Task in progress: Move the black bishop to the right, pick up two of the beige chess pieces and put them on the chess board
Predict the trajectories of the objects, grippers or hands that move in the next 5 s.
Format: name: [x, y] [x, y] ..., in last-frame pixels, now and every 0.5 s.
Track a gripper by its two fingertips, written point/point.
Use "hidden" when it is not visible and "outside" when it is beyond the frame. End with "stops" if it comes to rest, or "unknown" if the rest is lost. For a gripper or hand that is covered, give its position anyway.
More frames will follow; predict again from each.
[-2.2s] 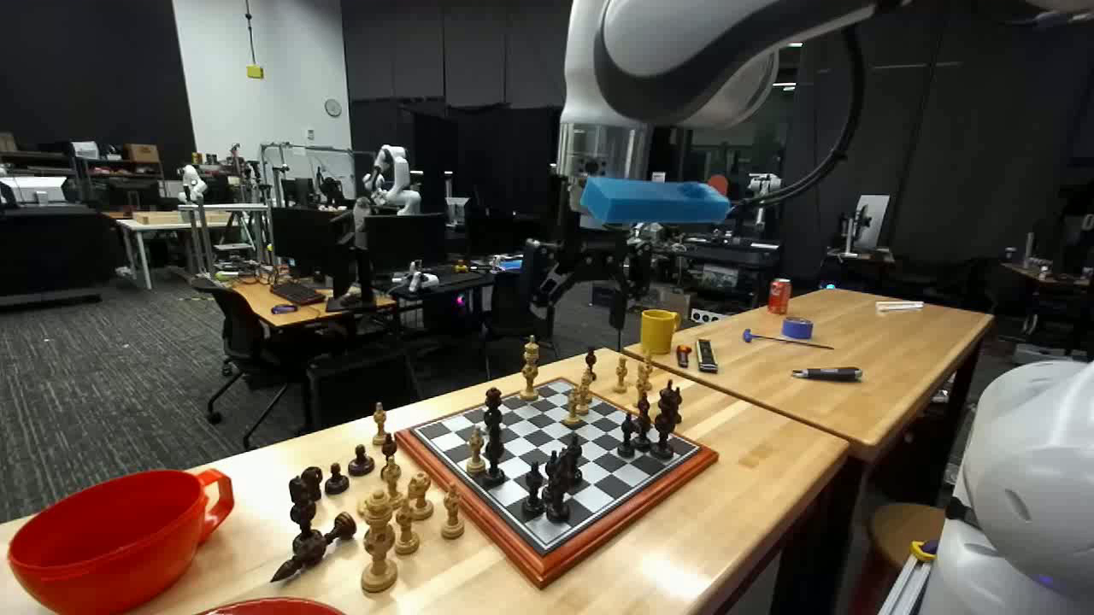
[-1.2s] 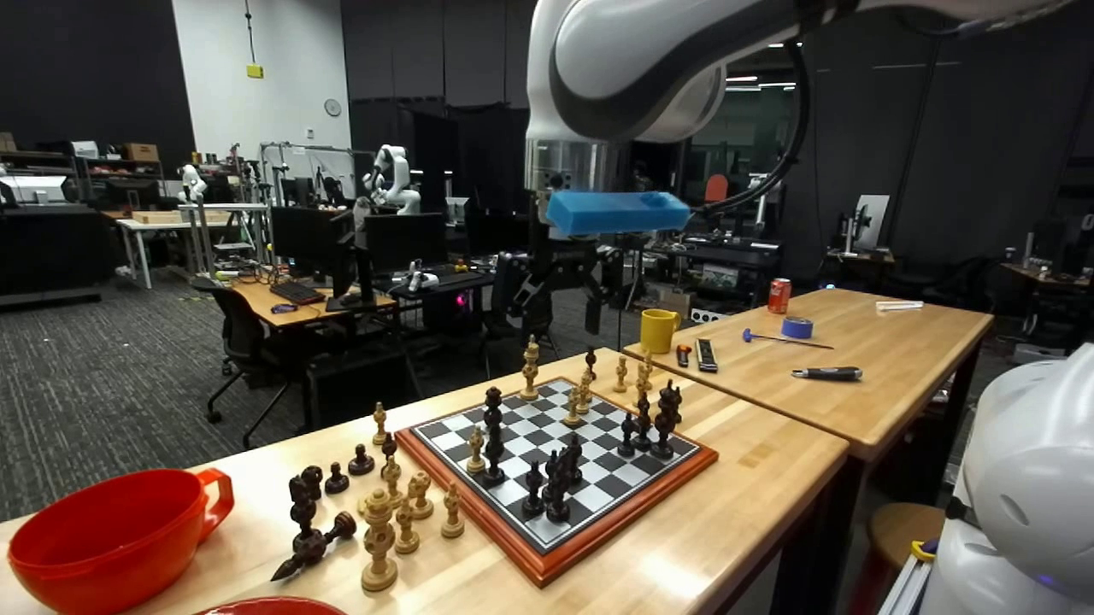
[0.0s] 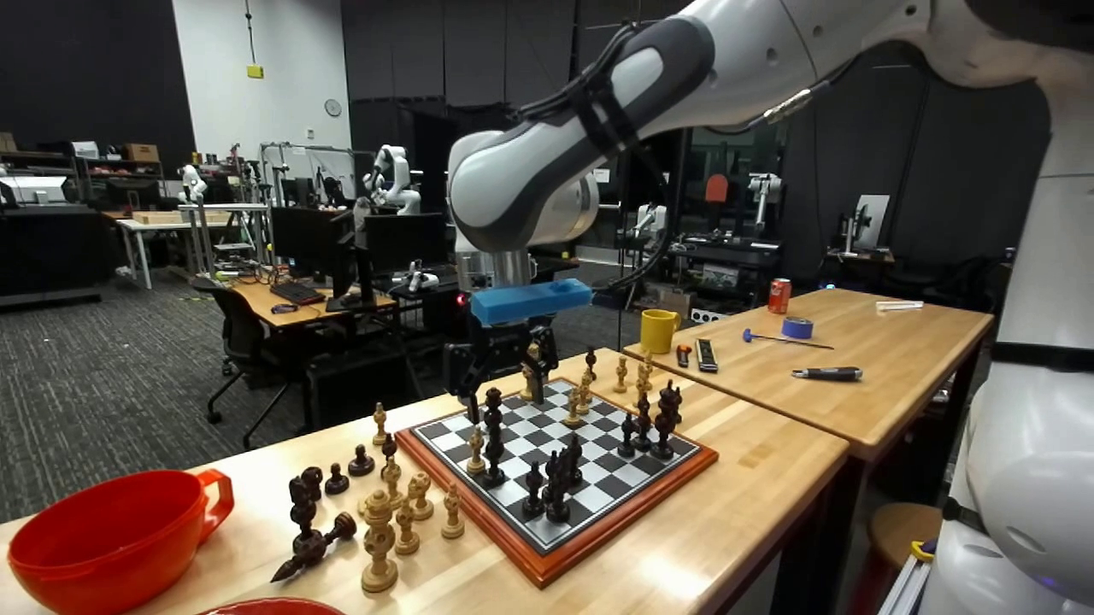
black bishop: [494, 454] [494, 454] [494, 454] [494, 445] [524, 405] [566, 381] [591, 396] [589, 419] [583, 439] stops
black robot gripper: [473, 422]/[538, 405] [480, 427]/[525, 415] [487, 433]/[511, 425] [491, 427]/[504, 423] [520, 388]/[532, 384] [560, 364]/[573, 361] [585, 379]/[598, 376] [582, 400]/[599, 397] [573, 417]/[593, 415] [534, 398]/[579, 387] [488, 407]/[551, 384]

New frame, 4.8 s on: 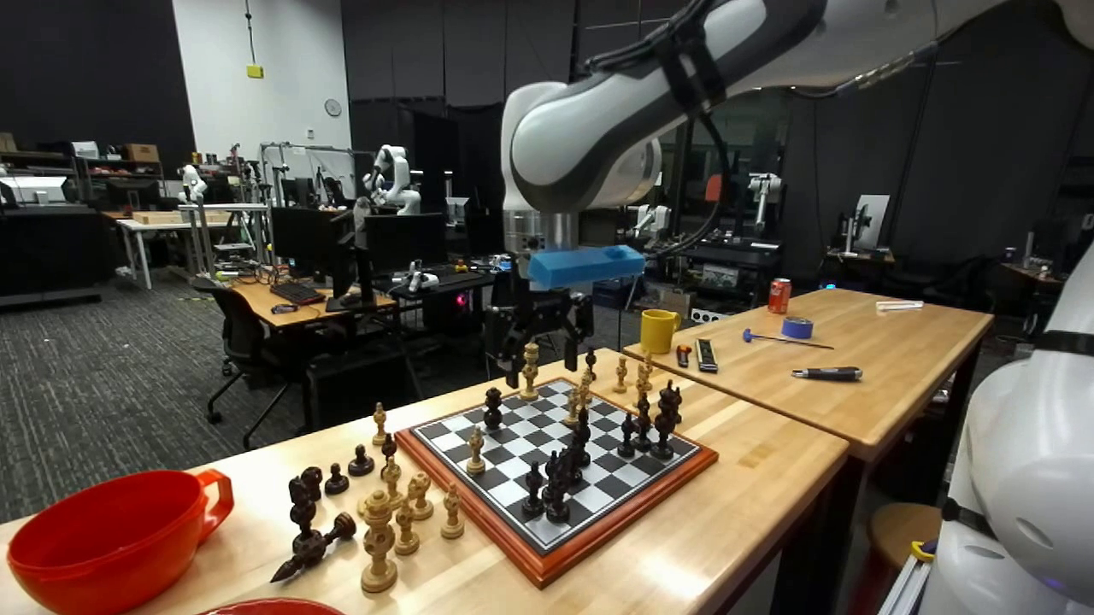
tall beige chess piece: [378, 543] [378, 543] [378, 543] [378, 543] [378, 543] [378, 543] [378, 543] [378, 543] [376, 544] [354, 503] [391, 382]
black robot gripper: [511, 386]/[571, 371] [454, 437]/[521, 404] [397, 489]/[472, 438] [353, 505]/[430, 451] [344, 499]/[421, 448] [346, 500]/[422, 448] [352, 512]/[426, 461] [362, 522]/[412, 486] [369, 527]/[397, 505] [349, 483]/[374, 468] [389, 365]/[410, 359]

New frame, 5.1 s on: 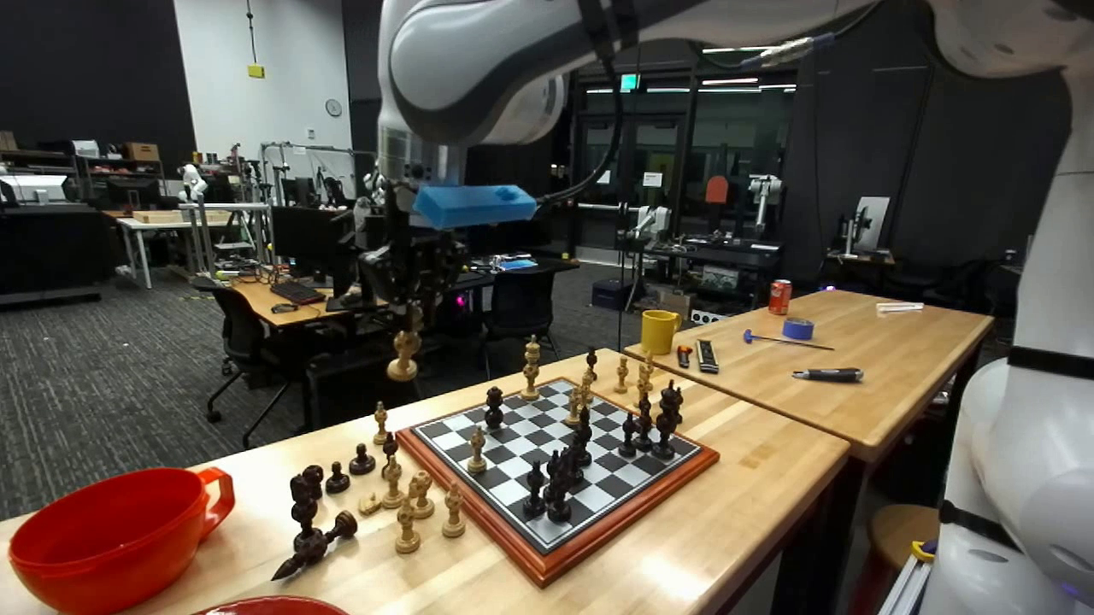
tall beige chess piece: [405, 345] [446, 361] [487, 377] [525, 392] [522, 407] [519, 422] stops
black robot gripper: [403, 330]/[424, 326] [441, 346]/[461, 341] [479, 362]/[499, 357] [514, 379]/[533, 372] [506, 396]/[533, 385] [498, 413]/[532, 399] [460, 394]/[510, 383] [407, 358]/[477, 354] [392, 408]/[474, 382] [405, 438]/[477, 405] [422, 465]/[480, 427]

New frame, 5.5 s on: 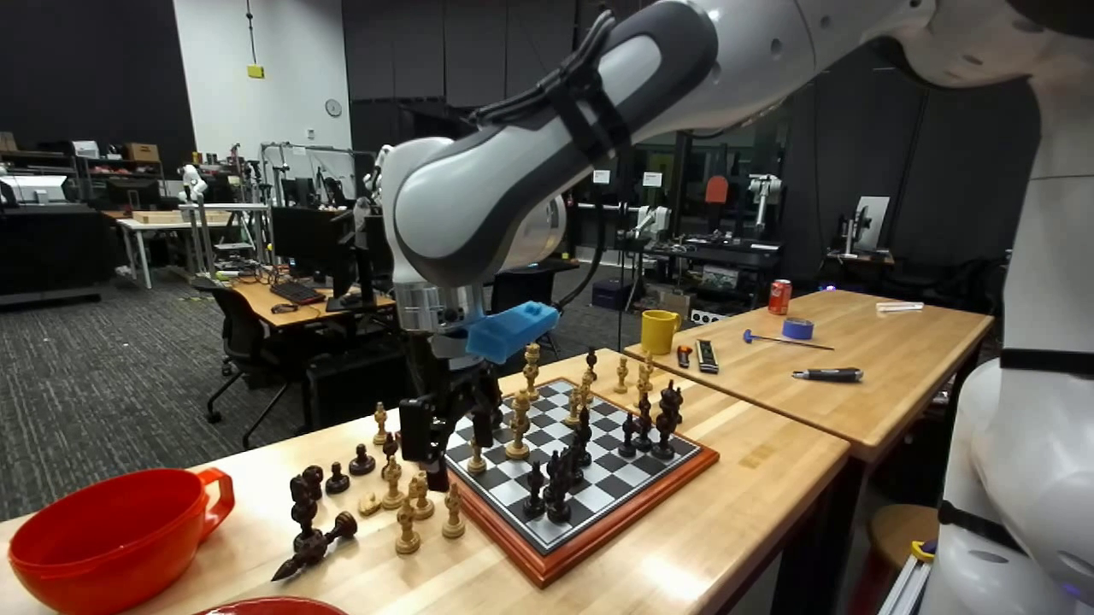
beige pawn: [451, 512] [451, 512] [451, 513] [446, 516] [451, 466] [456, 416] [467, 381] [482, 389] [480, 407] [474, 426] [473, 429]
black robot gripper: [438, 490]/[484, 448] [429, 516]/[476, 472] [426, 521]/[463, 484] [440, 508]/[453, 494] [446, 458]/[459, 447] [452, 409]/[464, 400] [463, 374]/[475, 367] [477, 382]/[489, 375] [474, 401]/[486, 394] [469, 422]/[481, 413] [465, 424]/[483, 414]

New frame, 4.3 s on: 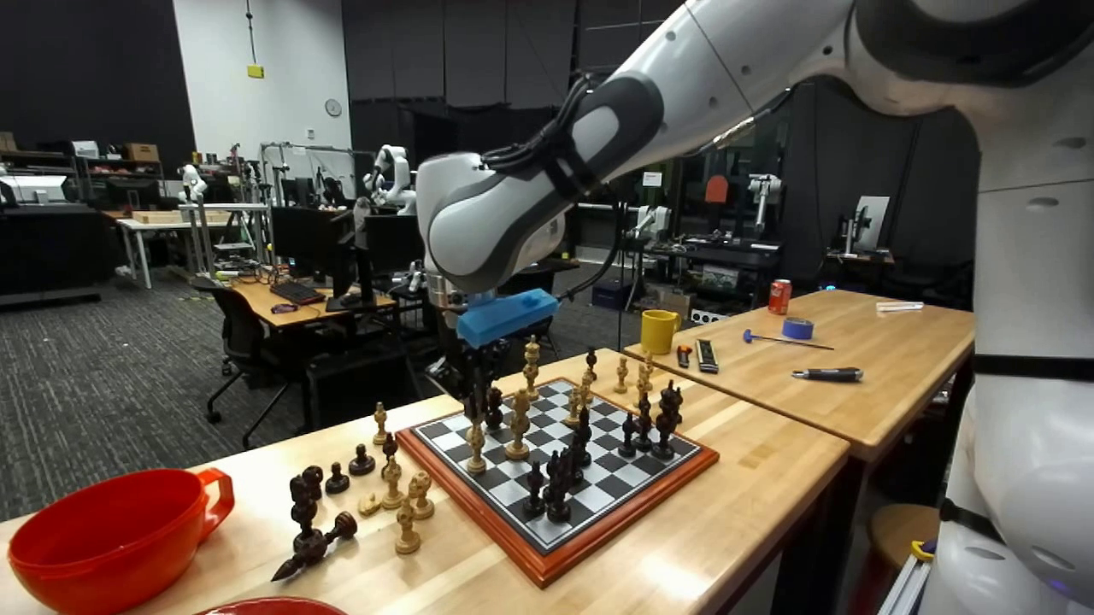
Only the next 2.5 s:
black robot gripper: [470, 417]/[482, 408] [467, 425]/[481, 416] [456, 422]/[484, 409] [428, 417]/[479, 393] [399, 418]/[457, 387] [380, 419]/[443, 383]

